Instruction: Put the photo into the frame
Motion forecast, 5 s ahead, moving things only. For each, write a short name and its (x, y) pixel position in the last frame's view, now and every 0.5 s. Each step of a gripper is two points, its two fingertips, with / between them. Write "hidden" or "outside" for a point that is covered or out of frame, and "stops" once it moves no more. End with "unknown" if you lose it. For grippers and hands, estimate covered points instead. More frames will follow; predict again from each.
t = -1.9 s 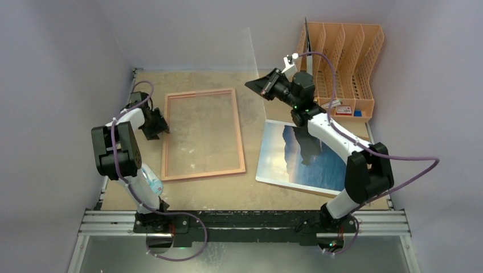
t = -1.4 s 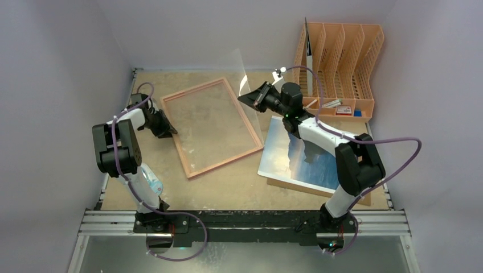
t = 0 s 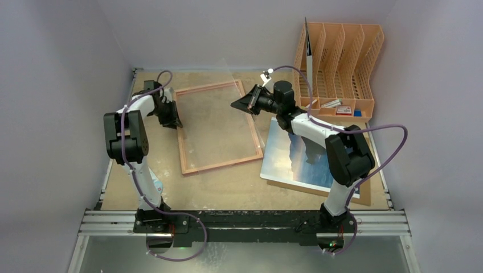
robot's left gripper: (178, 127)/(182, 126) (175, 126)/(182, 124) (160, 112)/(169, 109) (161, 122)/(167, 118) (165, 125)/(170, 122) (169, 128)/(173, 126) (173, 132)/(176, 129) stops
robot's right gripper: (232, 104)/(232, 104) (232, 104)/(232, 104) (231, 94)/(231, 94) (230, 102)/(230, 102) stops

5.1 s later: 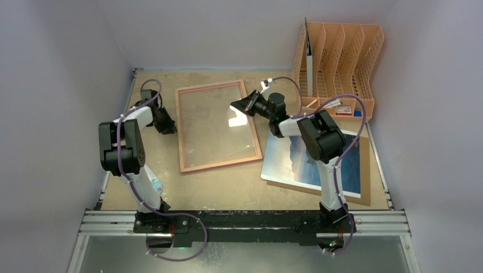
robot's right gripper: (231, 104)/(231, 104) (231, 104)/(231, 104) (232, 105)/(232, 105) (232, 104)/(232, 104) (233, 105)/(233, 105) (235, 106)/(235, 106) (235, 107)/(235, 107) (237, 110)/(237, 110) stops

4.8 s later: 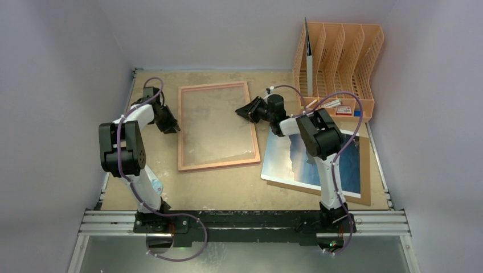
robot's left gripper: (176, 132)/(179, 129) (176, 131)/(179, 129) (176, 131)/(179, 129) (176, 131)/(180, 129) (178, 131)/(181, 128) (176, 131)/(181, 128) (179, 138)/(183, 136) (178, 142)/(184, 138) (177, 139)/(183, 135) (180, 142)/(184, 139) (178, 142)/(183, 140)
robot's right gripper: (236, 111)/(237, 113) (236, 113)/(236, 113) (236, 114)/(236, 114) (237, 116)/(237, 116) (236, 113)/(237, 113) (234, 116)/(234, 116) stops

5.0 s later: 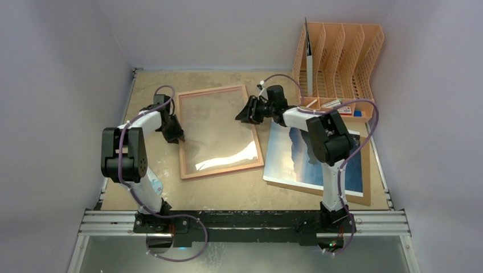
wooden picture frame: (217, 130) (217, 130) (217, 130) (217, 130) (215, 128) (207, 127) stops
clear plastic sheet: (217, 130) (217, 130) (217, 130) (217, 130) (215, 128) (207, 127) stops
robot's left gripper: (178, 142)/(183, 140) (178, 142)/(185, 139) (177, 138)/(189, 133) (176, 144)/(187, 138) (178, 142)/(188, 136) (166, 136)/(178, 129) (160, 127)/(175, 119) (166, 136)/(181, 128) (167, 140)/(182, 133) stops
robot's right gripper: (236, 119)/(241, 121) (253, 105)/(259, 107) (252, 115)/(264, 117) (249, 135)/(261, 136) (245, 139)/(255, 139) (236, 136)/(246, 137) (256, 131)/(270, 131) (255, 174)/(269, 169) (257, 176)/(268, 173) (264, 176)/(273, 172) (267, 171)/(271, 170)

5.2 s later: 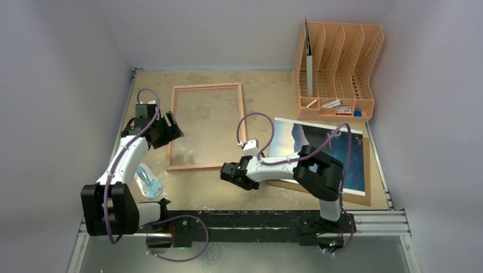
blue seascape photo: (316, 155) (318, 155) (318, 155) (319, 154) (319, 154) (319, 154) (319, 154) (318, 153) (318, 153) (318, 154) (305, 149)
robot's left gripper: (168, 142)/(183, 135) (168, 142)/(183, 135) (170, 142)/(185, 135) (206, 138)/(219, 135) (246, 154)/(260, 154) (259, 163)/(270, 162) (266, 172)/(276, 171) (275, 169)/(279, 168) (273, 173)/(278, 171) (275, 171)/(276, 171) (265, 145)/(266, 145)
robot's right gripper: (268, 167)/(271, 167) (270, 163)/(272, 162) (266, 162)/(277, 161) (284, 142)/(302, 150) (287, 147)/(304, 156) (276, 143)/(290, 152) (272, 142)/(285, 150) (274, 143)/(286, 151) (274, 143)/(286, 151) (278, 146)/(292, 155) (282, 123)/(299, 127)

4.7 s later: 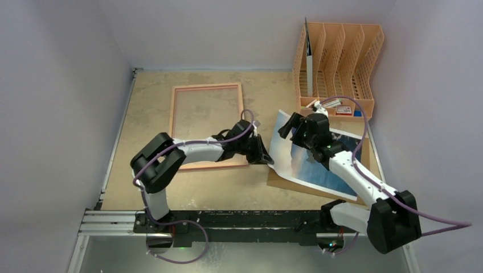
blue seascape photo: (316, 155) (295, 143) (271, 125) (246, 111) (230, 105) (227, 107) (224, 102) (222, 103) (219, 106) (216, 109) (204, 106)
robot's left gripper: (272, 162)/(273, 161) (257, 139)/(258, 139) (241, 121)/(242, 120) (225, 112)/(226, 112) (218, 109)/(218, 109) (217, 110)/(218, 110) (215, 102)/(216, 102) (214, 99)/(215, 99) (214, 98)/(215, 98) (213, 98)/(214, 98) (187, 87)/(205, 80)
robot's right gripper: (280, 131)/(296, 138) (279, 118)/(296, 118) (253, 129)/(270, 120) (236, 134)/(254, 122) (226, 132)/(244, 119) (224, 132)/(239, 118) (235, 127)/(237, 125) (230, 127)/(234, 124) (227, 125)/(231, 122) (224, 119)/(224, 119) (219, 113)/(219, 113)

